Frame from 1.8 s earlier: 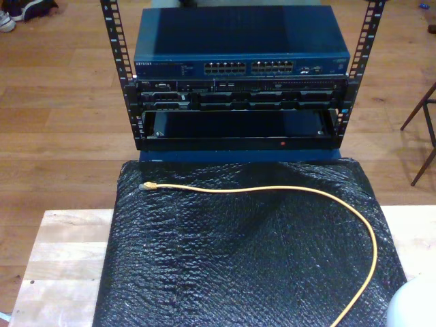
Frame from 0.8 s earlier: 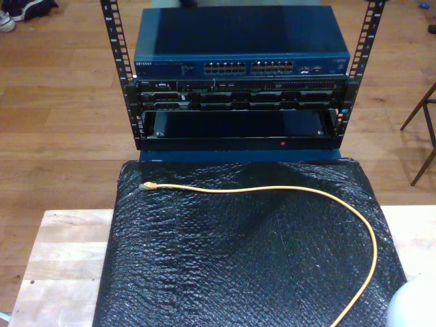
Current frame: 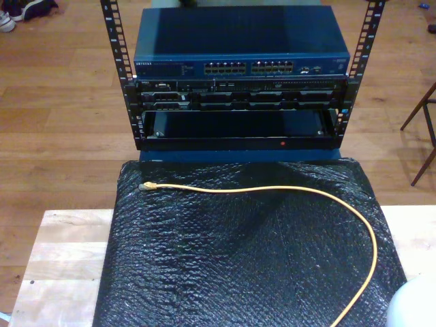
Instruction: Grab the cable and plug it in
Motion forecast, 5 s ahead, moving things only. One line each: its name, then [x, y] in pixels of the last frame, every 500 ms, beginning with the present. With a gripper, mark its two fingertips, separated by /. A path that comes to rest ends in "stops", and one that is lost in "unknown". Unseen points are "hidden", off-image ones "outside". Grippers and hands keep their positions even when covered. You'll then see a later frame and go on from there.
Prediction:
robot's left gripper: outside outside outside outside outside outside outside outside outside outside [22, 314]/outside

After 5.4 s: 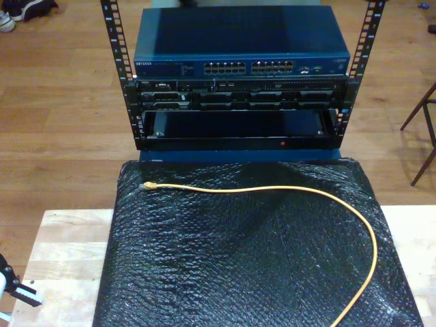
robot's left gripper: [32, 306]/outside [47, 292]/outside [53, 286]/outside [48, 285]/outside stops
robot's right gripper: outside outside [391, 163]/[386, 126] [306, 175]/[302, 140] [228, 181]/[224, 148] [184, 173]/[184, 141] [177, 184]/[177, 151] [164, 190]/[166, 159] [167, 191]/[171, 161] [160, 200]/[164, 171] [160, 198]/[164, 175]

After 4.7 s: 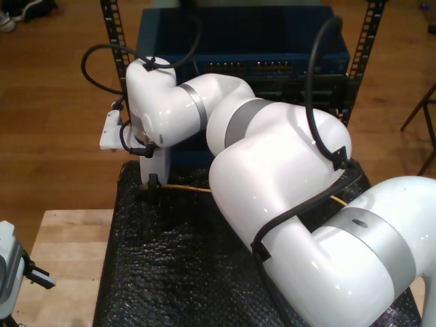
yellow ethernet cable: [307, 189] [307, 189] [307, 189] [307, 189] [307, 189] [307, 189] [307, 189] [307, 189] [309, 189] [315, 190] [330, 191]
robot's right gripper: [160, 200]/[164, 173] [161, 199]/[165, 180] [158, 190]/[161, 173] [161, 188]/[163, 174] [158, 190]/[160, 177] [159, 190]/[160, 179] [160, 187]/[161, 179] [161, 186]/[161, 181] [163, 185]/[163, 181] [171, 174]/[171, 170] [194, 170]/[194, 166]

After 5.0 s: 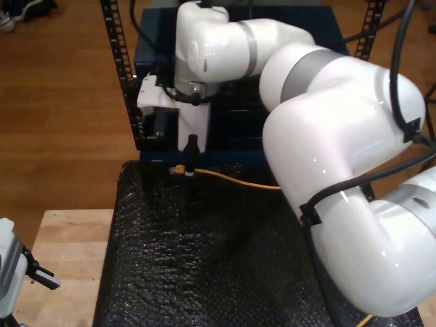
yellow ethernet cable: [330, 191] [343, 195] [355, 198] [363, 202] [367, 213] [370, 225] [369, 232] [361, 227] [353, 222] [350, 222] [349, 223]
robot's left gripper: [53, 288]/outside [53, 286]/outside [69, 268]/[58, 315] [89, 260]/[78, 305] [129, 231]/[122, 274] [179, 208]/[176, 249] [206, 192]/[207, 232] [211, 166]/[213, 206] [221, 145]/[224, 184] [230, 151]/[230, 185] [235, 150]/[235, 183]
robot's right gripper: [194, 170]/[194, 166] [214, 157]/[214, 154] [235, 153]/[235, 150] [251, 164]/[250, 160] [279, 175]/[278, 171] [312, 193]/[311, 188] [310, 196]/[309, 190] [298, 180]/[298, 174] [271, 174]/[271, 169] [268, 176]/[268, 170] [266, 178]/[266, 172]

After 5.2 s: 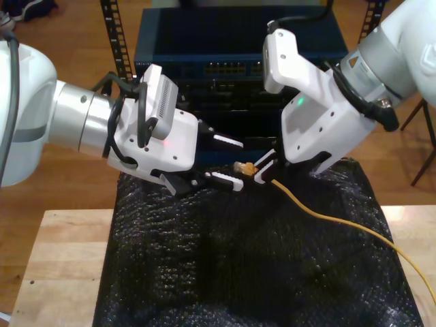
yellow ethernet cable: [349, 223] [347, 225] [347, 225] [347, 225] [347, 226] [348, 228] [350, 231] [345, 233] [340, 234] [339, 234] [335, 232]
robot's left gripper: [236, 152]/[235, 184] [237, 156]/[236, 183] [238, 160]/[237, 181] [239, 166]/[239, 178] [240, 171]/[240, 176] [240, 173]/[240, 178] [246, 172]/[245, 177] [238, 171]/[238, 176] [228, 161]/[227, 164] [225, 166]/[224, 169] [212, 155]/[210, 158]
robot's right gripper: [265, 177]/[264, 171] [261, 177]/[260, 171] [261, 177]/[260, 171] [261, 178]/[260, 172] [261, 177]/[261, 171] [271, 184]/[269, 148] [276, 191]/[267, 141] [284, 182]/[270, 124] [294, 183]/[277, 118] [258, 189]/[243, 123] [254, 189]/[240, 122]

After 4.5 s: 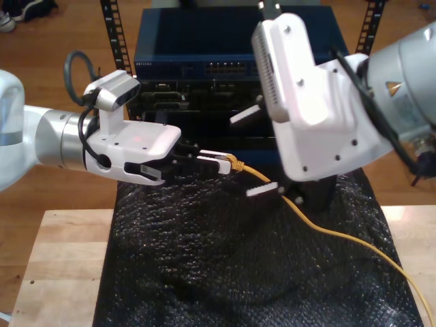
yellow ethernet cable: [339, 234] [335, 232] [331, 230] [327, 231] [324, 234] [317, 231] [317, 218] [311, 224] [311, 222] [312, 216] [312, 216]
robot's left gripper: [225, 166]/[224, 169] [212, 155]/[210, 158] [212, 156]/[209, 158] [209, 158]/[206, 160] [208, 160]/[203, 162] [204, 151]/[199, 153] [202, 153]/[197, 155] [201, 154]/[195, 155] stops
robot's right gripper: [258, 189]/[243, 123] [254, 189]/[240, 122] [237, 191]/[223, 122] [238, 183]/[224, 114] [238, 181]/[224, 112] [232, 176]/[219, 108] [230, 161]/[221, 111] [224, 158]/[217, 119] [220, 158]/[214, 126] [219, 156]/[214, 132] [218, 156]/[214, 133]

